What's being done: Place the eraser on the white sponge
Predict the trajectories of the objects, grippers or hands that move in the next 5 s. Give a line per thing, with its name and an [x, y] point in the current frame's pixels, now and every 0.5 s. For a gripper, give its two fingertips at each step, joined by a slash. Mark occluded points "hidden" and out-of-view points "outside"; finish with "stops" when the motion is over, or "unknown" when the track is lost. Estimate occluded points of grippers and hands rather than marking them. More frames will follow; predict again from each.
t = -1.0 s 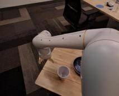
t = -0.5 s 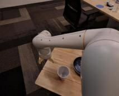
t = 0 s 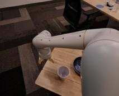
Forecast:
robot's right gripper: [41, 63]/[53, 62] [41, 63]/[53, 62] [41, 63]/[53, 62] [41, 63]/[53, 62] [41, 63]/[53, 62] [44, 58]/[56, 57] [56, 52]/[68, 52] [72, 59]/[83, 58] [73, 59]/[84, 58] [85, 66]/[95, 60] [95, 71]/[101, 62]

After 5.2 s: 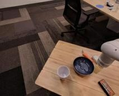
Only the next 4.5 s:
black eraser with orange label: [107, 88] [107, 88] [107, 87] [108, 86] [109, 86] [111, 68] [110, 66] [106, 63] [101, 59] [99, 59]
robot's right gripper: [95, 71]/[102, 62] [100, 78]/[108, 71] [100, 84]/[109, 78] [100, 89]/[108, 83] [108, 81]/[109, 81] [108, 65]/[109, 65] [108, 63]/[108, 63] [103, 57]/[103, 57] [97, 56]/[98, 55] [93, 59]/[100, 54]

